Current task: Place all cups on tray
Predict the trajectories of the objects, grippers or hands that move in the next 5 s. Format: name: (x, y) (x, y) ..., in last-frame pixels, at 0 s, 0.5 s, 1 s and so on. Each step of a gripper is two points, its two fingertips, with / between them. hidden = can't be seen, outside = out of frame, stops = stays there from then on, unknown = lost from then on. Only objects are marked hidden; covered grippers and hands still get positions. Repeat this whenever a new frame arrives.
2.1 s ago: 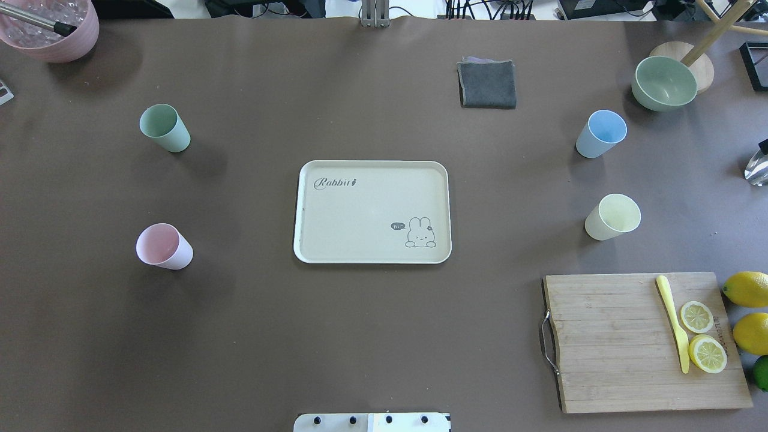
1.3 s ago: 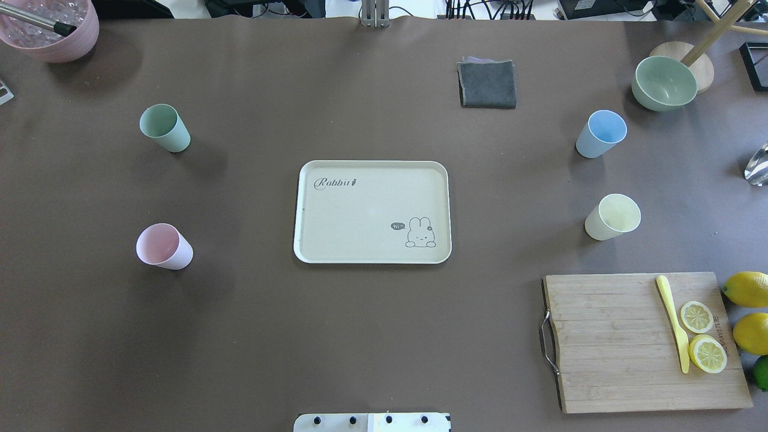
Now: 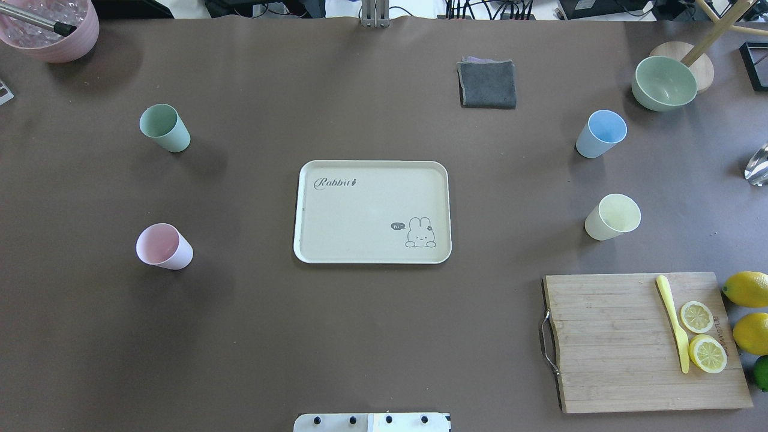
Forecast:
pale yellow cup: (612, 217) (612, 217) (612, 217) (609, 217) (592, 218) (513, 209) (448, 209) (418, 222) stops
pink cup: (164, 246) (164, 246) (164, 246) (164, 246) (164, 246) (164, 246) (164, 246) (164, 246) (175, 240) (216, 219) (282, 199)
robot's left gripper: outside outside outside outside outside outside/(21, 195) (59, 221)/(102, 213) (118, 235)/(157, 229) (146, 243)/(157, 241) (194, 222)/(195, 222) (267, 196)/(268, 196)
robot's right gripper: outside (741, 170)/outside (662, 193)/(694, 190) (624, 216)/(653, 213) (607, 218)/(611, 217) (528, 201)/(530, 201) (455, 213)/(456, 213) (436, 225)/(438, 225) (473, 174)/(507, 178) (565, 136)/(609, 134) (610, 127)/(653, 122)

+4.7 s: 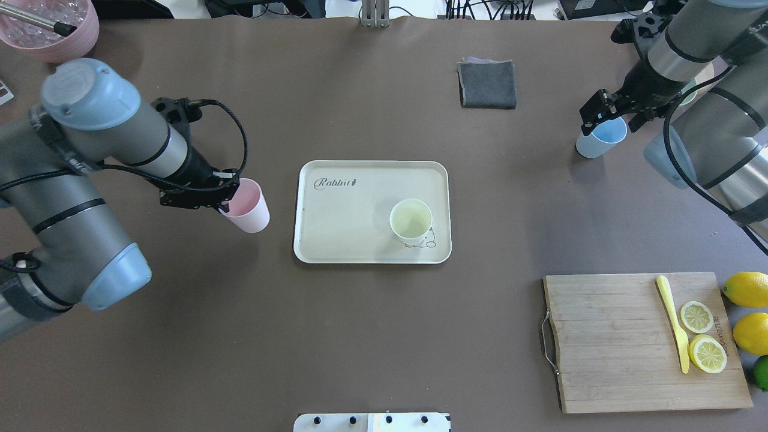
pink cup: (244, 205) (301, 196) (313, 204) (318, 214) stops
blue cup: (601, 133) (601, 133) (601, 133) (598, 132) (543, 126) (460, 144) (418, 167) stops
green cup: hidden hidden hidden hidden (164, 127) (164, 127) (164, 127) (164, 127) (222, 115) (289, 146) (331, 173)
robot's left gripper: (221, 209)/(222, 209) (284, 196)/(285, 196) (300, 213)/(310, 210) (253, 192)/(300, 175) (146, 154)/(198, 149) (90, 120)/(137, 120) (106, 118)/(150, 116) (137, 133)/(164, 131) (204, 118)/(205, 118) (293, 153)/(295, 153) (308, 179)/(322, 175)
robot's right gripper: (583, 132)/(626, 129) (616, 125)/(658, 120) (613, 125)/(653, 121) (610, 139)/(621, 138) (566, 126)/(568, 126) (464, 148)/(465, 148) (431, 175)/(433, 176) (423, 144)/(459, 151) (478, 125)/(521, 132) (538, 126)/(580, 128) (559, 124)/(601, 126)

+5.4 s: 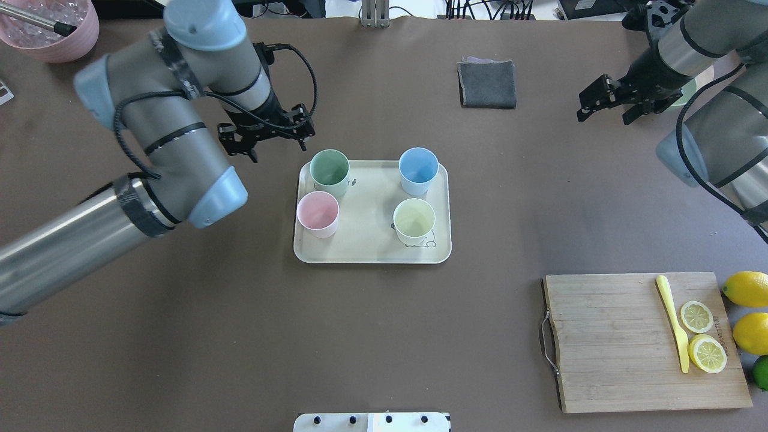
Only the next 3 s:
robot's left gripper: (257, 159)/(299, 149) (110, 127)/(161, 128) outside outside outside stops
robot's right gripper: (580, 119)/(623, 121) (653, 124)/(696, 122) (725, 129)/outside (759, 137)/outside stops

